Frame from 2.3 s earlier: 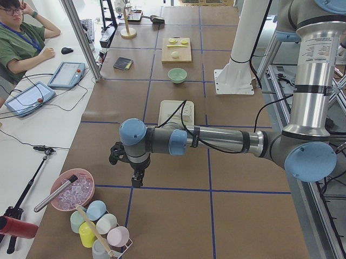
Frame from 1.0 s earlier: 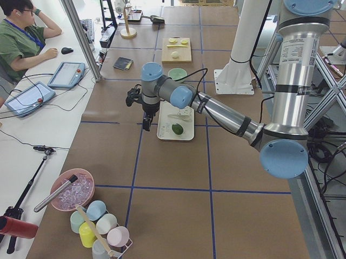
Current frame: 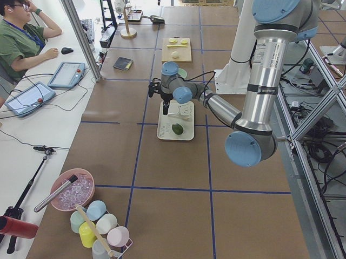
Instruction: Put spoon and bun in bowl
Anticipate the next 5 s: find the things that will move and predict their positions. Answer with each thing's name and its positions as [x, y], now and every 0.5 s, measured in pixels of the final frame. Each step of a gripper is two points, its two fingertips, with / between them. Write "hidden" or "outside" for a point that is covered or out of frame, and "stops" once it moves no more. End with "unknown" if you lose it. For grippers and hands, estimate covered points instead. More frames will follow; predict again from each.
white spoon: [179, 115] [179, 115] [179, 115] [179, 115] [179, 115] [179, 115] [178, 112] [173, 101] [168, 89] [166, 81] [165, 75]
robot's left gripper: [165, 115]/[167, 103] [170, 118]/[171, 107] [173, 120]/[174, 110] [174, 121]/[174, 112] [175, 119]/[175, 114] [176, 119]/[176, 114] [176, 117]/[176, 115] [175, 111]/[175, 109] [165, 93]/[165, 91] [163, 78]/[162, 76] [161, 75]/[160, 73]
robot's right gripper: [160, 7]/[160, 3] [161, 11]/[162, 8] [162, 16]/[163, 12] [162, 18]/[163, 15] [162, 19]/[163, 16] [162, 20]/[163, 16] [163, 21]/[164, 18] [162, 26]/[164, 22] [164, 38]/[165, 33] [170, 49]/[171, 44] [176, 57]/[176, 51]

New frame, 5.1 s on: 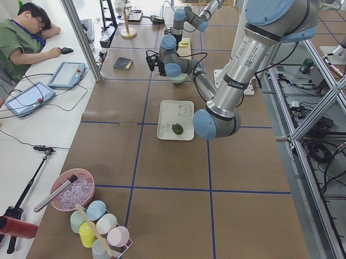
white spoon: [164, 74] [167, 75] [170, 75] [171, 76] stops
robot's left gripper: [161, 75]/[160, 73] [164, 76]/[163, 74] [166, 77]/[166, 75] [170, 75]/[170, 73] [174, 75]/[173, 73] [169, 75]/[168, 72] [166, 78]/[163, 67] [158, 81]/[158, 70] [149, 90]/[150, 79] [138, 103]/[142, 92] [132, 117]/[138, 105]
robot's right gripper: [176, 58]/[177, 51] [176, 59]/[177, 53] [176, 58]/[176, 54] [174, 55]/[174, 54] [172, 52]/[172, 51] [171, 51]/[171, 51] [170, 52]/[170, 51] [173, 57]/[173, 56] [180, 66]/[181, 65] [180, 71]/[181, 67] [178, 70]/[179, 65]

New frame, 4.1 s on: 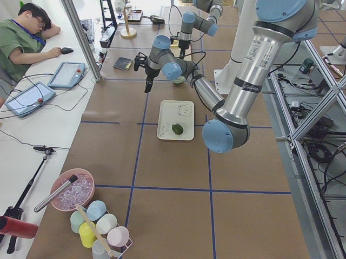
robot's left gripper: [146, 92]/[148, 81] [136, 106]/[141, 95] [131, 119]/[138, 108] [124, 137]/[133, 126] [126, 165]/[136, 150] [139, 178]/[146, 160] [140, 181]/[147, 163] [141, 182]/[148, 164] [144, 184]/[150, 166] [146, 187]/[152, 168] [149, 189]/[154, 170]
robot's right gripper: [181, 67]/[181, 67] [179, 71]/[180, 67] [177, 69]/[179, 64] [175, 67]/[176, 62] [171, 53]/[173, 49] [164, 37]/[165, 33] [163, 22]/[162, 17] [166, 10]/[164, 6] [170, 8]/[168, 4] stops

